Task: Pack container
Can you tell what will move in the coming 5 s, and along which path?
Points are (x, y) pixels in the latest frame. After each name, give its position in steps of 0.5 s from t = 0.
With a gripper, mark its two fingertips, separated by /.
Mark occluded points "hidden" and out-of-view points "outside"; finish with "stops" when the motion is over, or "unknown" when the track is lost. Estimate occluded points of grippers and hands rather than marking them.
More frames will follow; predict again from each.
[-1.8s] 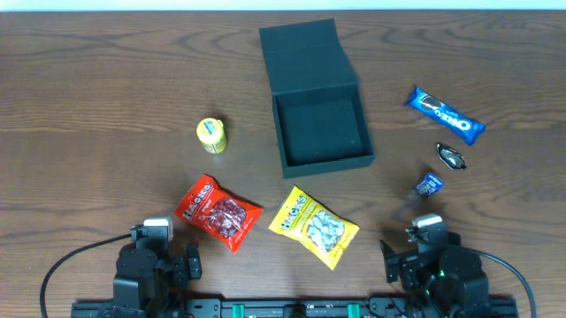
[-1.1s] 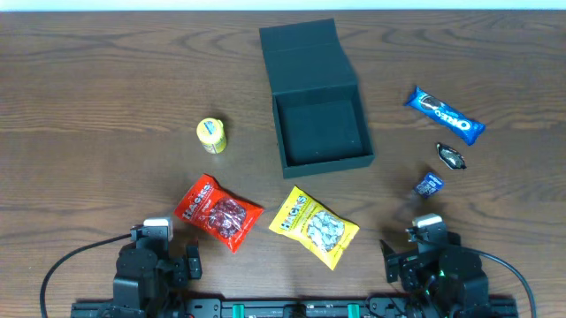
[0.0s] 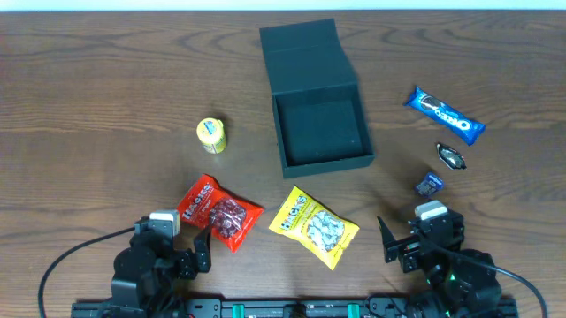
robot's left gripper: (165, 226)/(207, 230) (163, 201)/(209, 207) (163, 212)/(210, 214) (185, 214)/(226, 208) (208, 221)/(238, 187) (198, 217)/(226, 184) (208, 230)/(234, 199) (211, 224)/(230, 200) (209, 224)/(228, 199) (206, 224)/(227, 197) (210, 228)/(231, 202)
robot's right gripper: (381, 219)/(427, 202) (386, 206)/(435, 193) (388, 212)/(438, 205) (383, 207)/(433, 200) (379, 203)/(429, 196) stops

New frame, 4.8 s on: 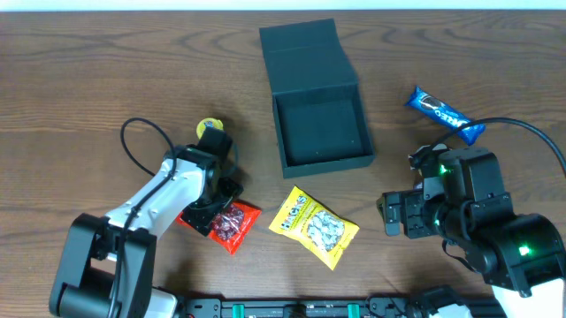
red candy bag: (218, 216) (214, 221) (211, 225) (208, 230) (220, 201) (281, 139) (297, 128) (303, 130) (303, 130) (300, 132) (298, 135)
robot's left gripper: (209, 227)/(230, 201) (207, 233)/(229, 207) (212, 222)/(221, 212) (211, 223)/(213, 221) (217, 197)/(220, 196) (281, 133)/(284, 133) (304, 123)/(306, 123) (308, 125)/(310, 125) (301, 126)/(303, 126) (290, 128)/(301, 126) (269, 125)/(307, 119)

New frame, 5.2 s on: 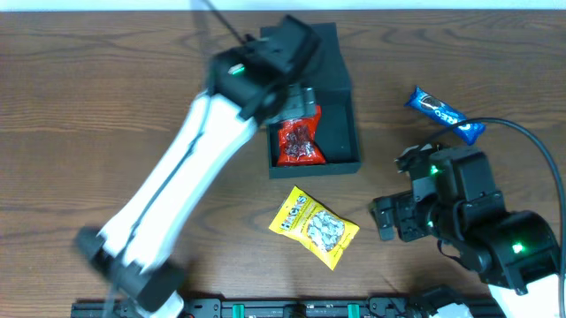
yellow candy bag: (314, 227) (314, 227) (314, 227) (313, 227) (314, 227) (315, 225) (318, 215) (324, 178) (330, 141) (332, 133) (333, 132)
robot's left gripper: (250, 108)/(299, 101) (154, 145)/(218, 134) (125, 190)/(185, 174) (127, 195)/(185, 180) stops
robot's right gripper: (372, 207)/(419, 194) (334, 206)/(376, 182) (300, 228)/(332, 199) (304, 241)/(334, 211) (310, 236)/(325, 220) (312, 234)/(323, 223) (314, 224)/(316, 222) (315, 149)/(316, 148) (332, 129)/(332, 129) (331, 138)/(331, 138) (319, 134)/(355, 135)

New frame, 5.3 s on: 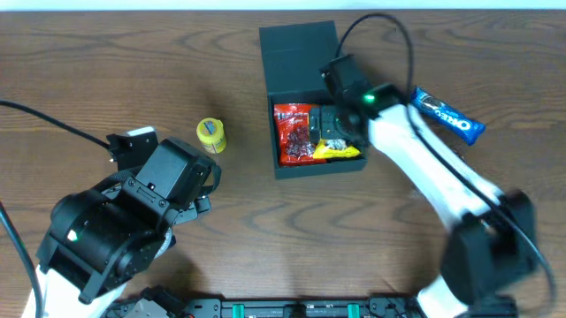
blue Oreo pack: (445, 115) (445, 115) (445, 115) (445, 115) (445, 115) (445, 115) (445, 115) (445, 116) (446, 111) (423, 97) (385, 84)
robot's right gripper: (317, 129)/(359, 128) (383, 135)/(437, 112) (429, 111)/(485, 80) (439, 101)/(476, 79) (426, 114)/(458, 96) (423, 122)/(453, 106) (431, 119)/(450, 110) (434, 118)/(446, 113) (438, 113)/(443, 111) (447, 61)/(453, 60) (376, 82)/(382, 83)

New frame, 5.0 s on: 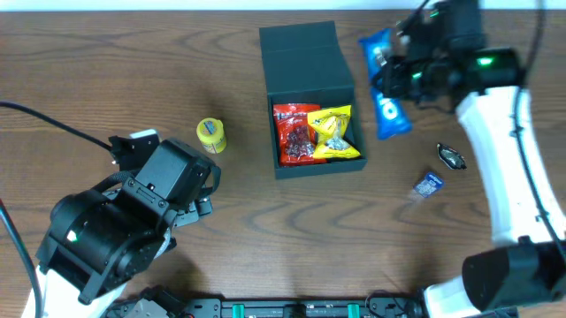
blue Oreo pack: (385, 84) (342, 116) (346, 123) (349, 123) (355, 125) stops
robot's left gripper: (132, 198)/(190, 183) (134, 199)/(192, 185) (134, 199)/(192, 185) (134, 199)/(192, 185) (134, 200)/(191, 185) (134, 200)/(191, 185) (132, 199)/(190, 184) (131, 198)/(189, 183) (123, 200)/(183, 183) (165, 196)/(212, 187) (183, 173)/(223, 163)
robot's right gripper: (376, 82)/(382, 83) (336, 113)/(341, 114) (339, 122)/(344, 123) (348, 123)/(353, 125) (325, 118)/(362, 128) (333, 96)/(374, 104) (388, 157)/(439, 168) (404, 185)/(453, 201) (402, 186)/(447, 205) (400, 174)/(444, 192) (397, 167)/(442, 182)

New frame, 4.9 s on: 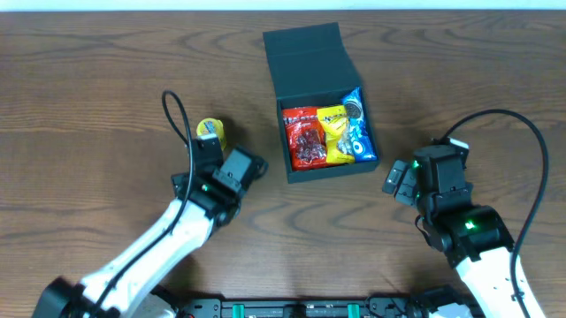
small yellow jar: (211, 135) hidden (211, 135) hidden hidden hidden hidden hidden (302, 155) stops
robot's left gripper: (184, 179)/(226, 170) (190, 154)/(228, 146) (194, 142)/(230, 136) (198, 132)/(228, 127) (203, 131)/(223, 128) (203, 131)/(224, 128) (204, 126)/(226, 123) (264, 121)/(289, 121) (294, 150)/(316, 150) (296, 156)/(317, 156) (291, 156)/(321, 157)

